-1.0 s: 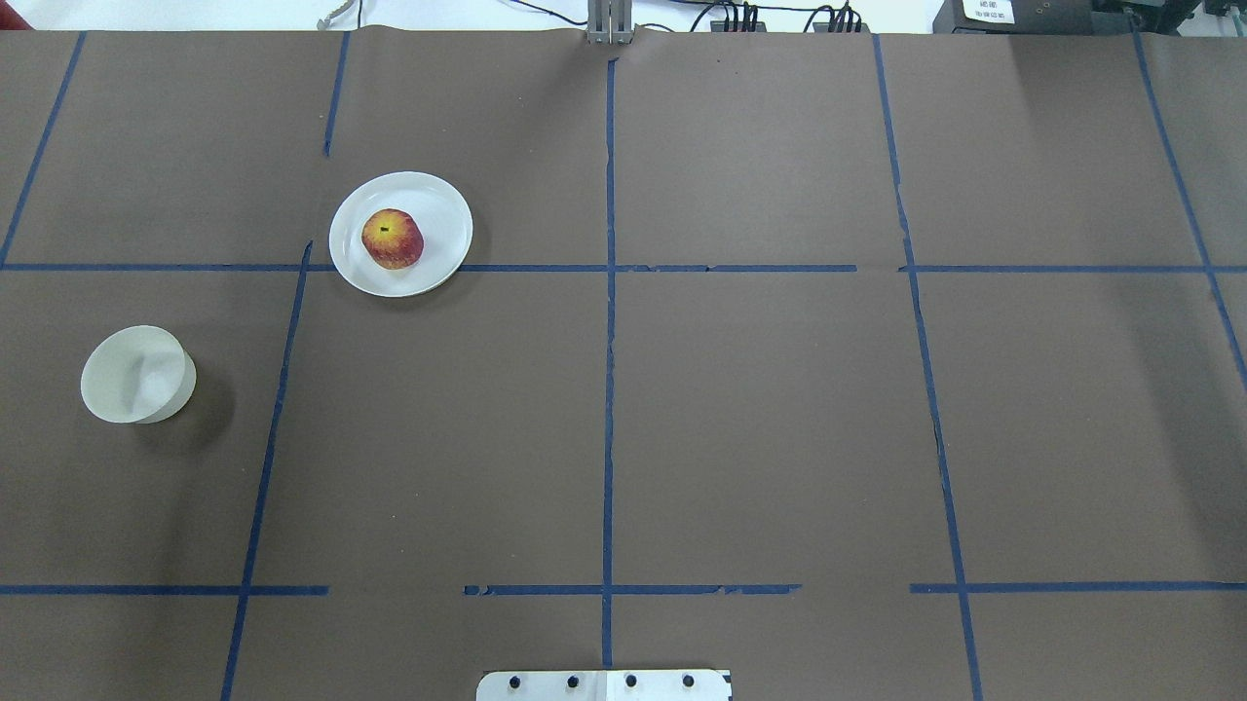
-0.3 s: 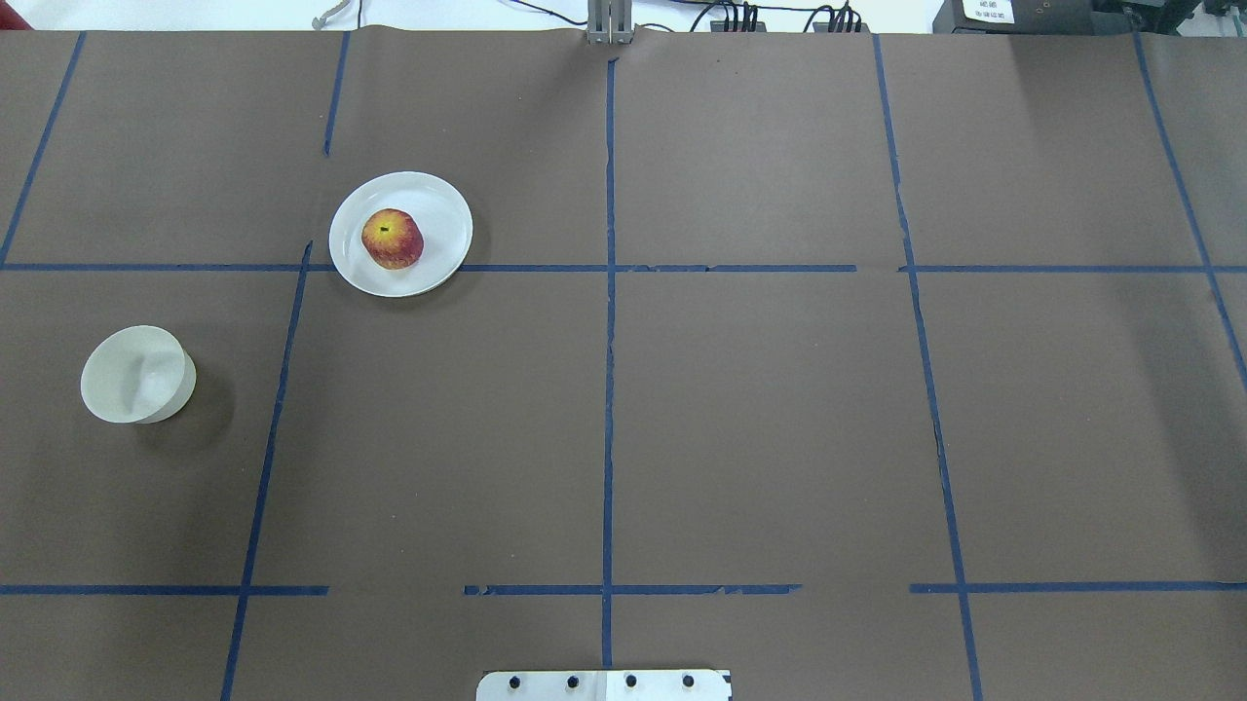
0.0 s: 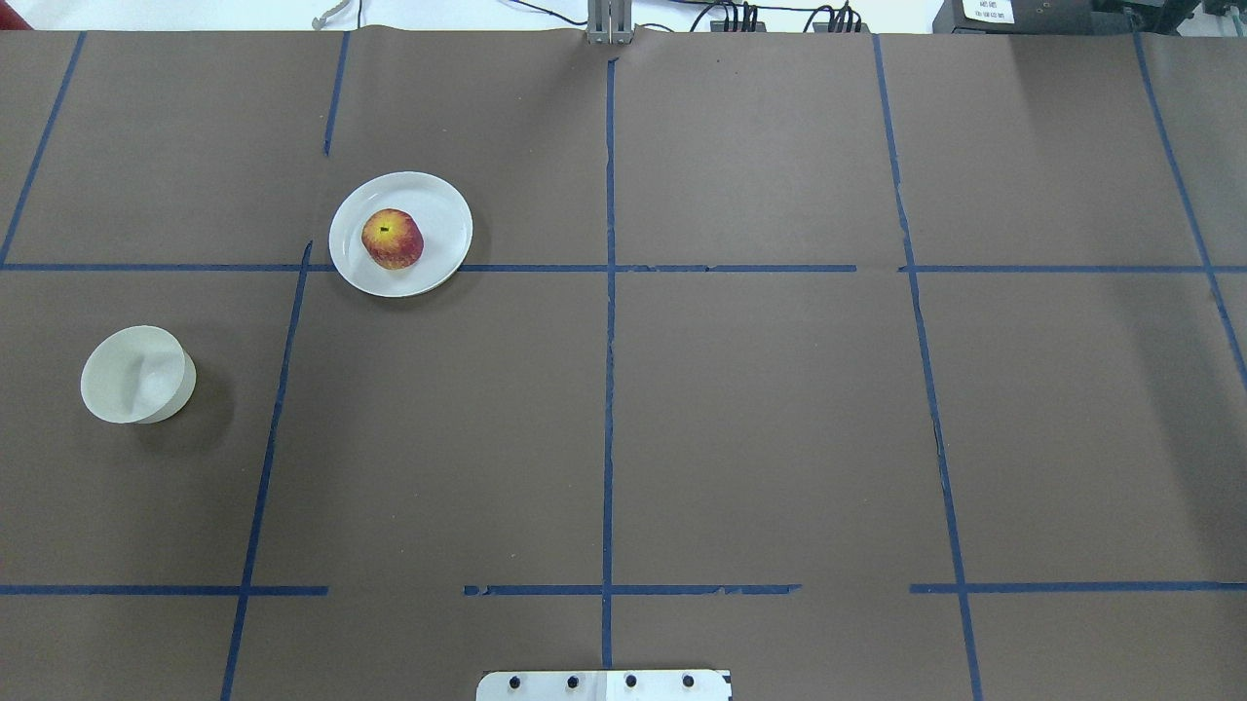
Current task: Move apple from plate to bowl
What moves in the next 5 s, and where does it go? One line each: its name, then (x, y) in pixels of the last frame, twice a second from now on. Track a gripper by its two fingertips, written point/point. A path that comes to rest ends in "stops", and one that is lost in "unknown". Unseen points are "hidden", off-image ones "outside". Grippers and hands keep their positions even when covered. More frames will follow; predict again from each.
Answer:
red-yellow apple: (392, 238) (392, 238) (392, 238) (392, 238) (392, 238) (392, 238) (381, 230) (344, 203) (279, 214) (170, 282) (90, 338)
robot's left gripper: outside (7, 182)/(91, 185) (232, 209)/(312, 204) (310, 204)/(383, 197) (348, 223)/(416, 216) (361, 240)/(427, 235) (369, 252)/(430, 248) (350, 212)/(401, 207) (243, 226)/(301, 224) (90, 322)/(149, 321) (71, 357)/(129, 354)

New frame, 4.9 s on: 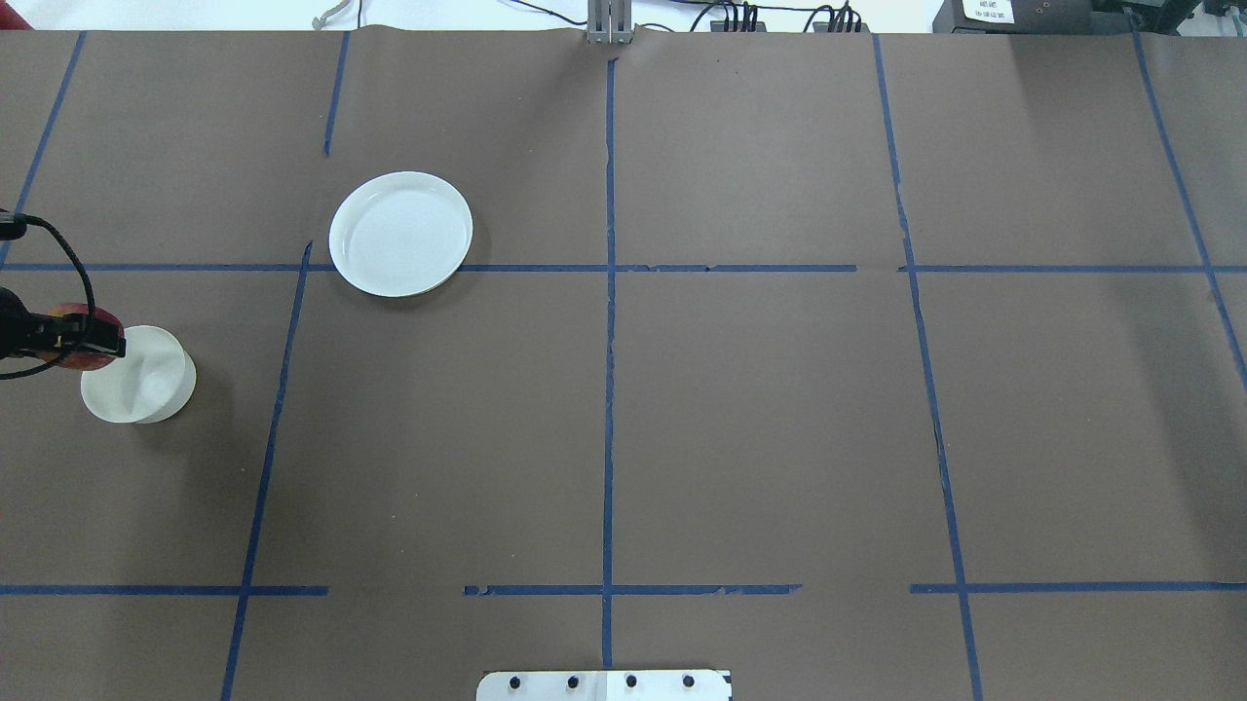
red-yellow apple: (86, 335) (106, 349) (120, 360) (137, 361) (150, 362) stops
robot's left gripper: (62, 351)/(121, 349) (94, 370)/(150, 367) (101, 374)/(157, 372) (95, 376)/(161, 373) (92, 363)/(167, 363) (5, 233)/(87, 253) outside outside outside outside outside

